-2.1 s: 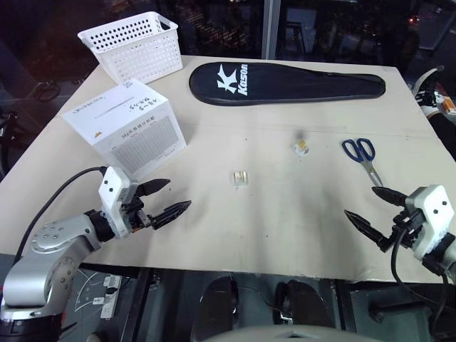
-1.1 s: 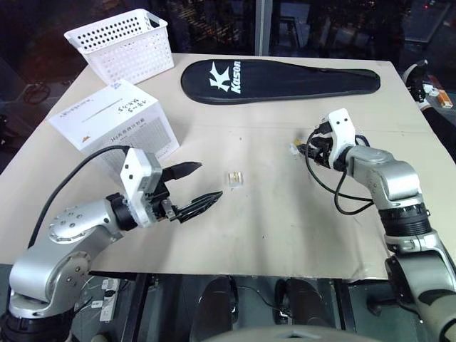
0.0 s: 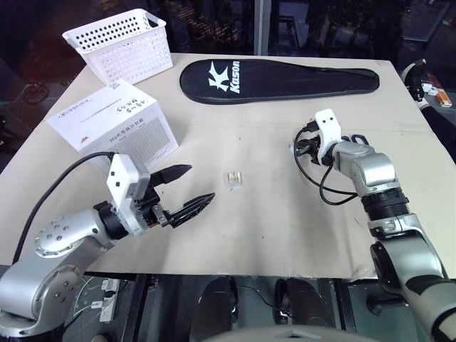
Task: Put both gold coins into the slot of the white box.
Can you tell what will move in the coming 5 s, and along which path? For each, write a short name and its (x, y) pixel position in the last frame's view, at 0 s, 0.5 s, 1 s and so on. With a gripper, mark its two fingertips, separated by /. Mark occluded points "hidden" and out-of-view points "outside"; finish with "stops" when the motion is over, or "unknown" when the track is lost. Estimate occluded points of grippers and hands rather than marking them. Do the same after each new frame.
gold coin: (297, 143) (282, 130) (267, 145) (261, 144) (261, 146) (264, 146) (199, 121) (90, 80) (102, 95) (98, 101) hidden
left gripper: (192, 166)/(215, 193) (214, 143)/(225, 157) (249, 135)/(253, 145) (257, 140)/(260, 150) (259, 144)/(261, 151) (260, 145)/(262, 150) (197, 120)/(198, 124) (90, 79)/(90, 82) (102, 95)/(103, 98) (98, 102)/(100, 104) (130, 103)/(137, 111)
right gripper: (297, 144)/(294, 147) (285, 130)/(281, 134) (270, 143)/(266, 149) (264, 143)/(261, 150) (265, 145)/(261, 152) (267, 146)/(262, 153) (272, 132)/(264, 148) (279, 109)/(266, 140) (279, 111)/(266, 145) (275, 114)/(262, 147) (258, 156)/(244, 176)

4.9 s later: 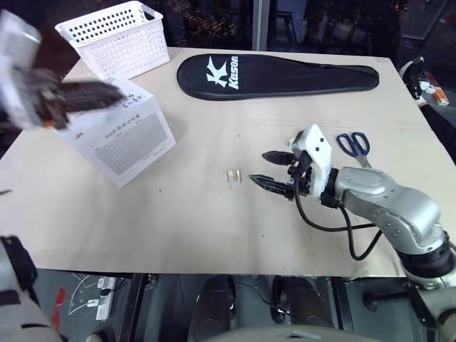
gold coin: (234, 175) (234, 173) (234, 173) (235, 169) (234, 165) (229, 164) (231, 163) (230, 165) (231, 165) (230, 165) (218, 154)
left gripper: (118, 88)/(125, 96) (178, 162)/(186, 172) (174, 170)/(182, 180) (179, 170)/(186, 181) (186, 171)/(193, 182) (221, 159)/(222, 163) (225, 155)/(228, 170) (224, 160)/(226, 172) (227, 160)/(227, 167) (227, 163)/(229, 169) (215, 152)/(217, 157)
right gripper: (261, 155)/(248, 176) (244, 162)/(230, 177) (237, 171)/(232, 176) (237, 168)/(234, 172) (236, 164)/(233, 167) (232, 162)/(229, 168) (234, 162)/(230, 168) (234, 162)/(230, 170) (234, 163)/(230, 171) (234, 163)/(229, 171) (239, 156)/(232, 171)

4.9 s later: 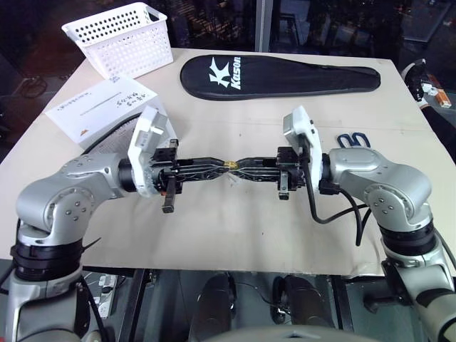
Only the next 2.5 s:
gold coin: (231, 165) (169, 108) (132, 102) (102, 100) hidden hidden
left gripper: (228, 163)/(229, 168) (165, 108)/(167, 111) (130, 102)/(132, 106) (102, 100)/(103, 103) (85, 76)/(103, 88) (207, 114)/(227, 127)
right gripper: (234, 162)/(229, 172) (256, 129)/(242, 168) (275, 126)/(259, 168) (291, 125)/(273, 168) (292, 123)/(274, 168) (339, 137)/(313, 162)

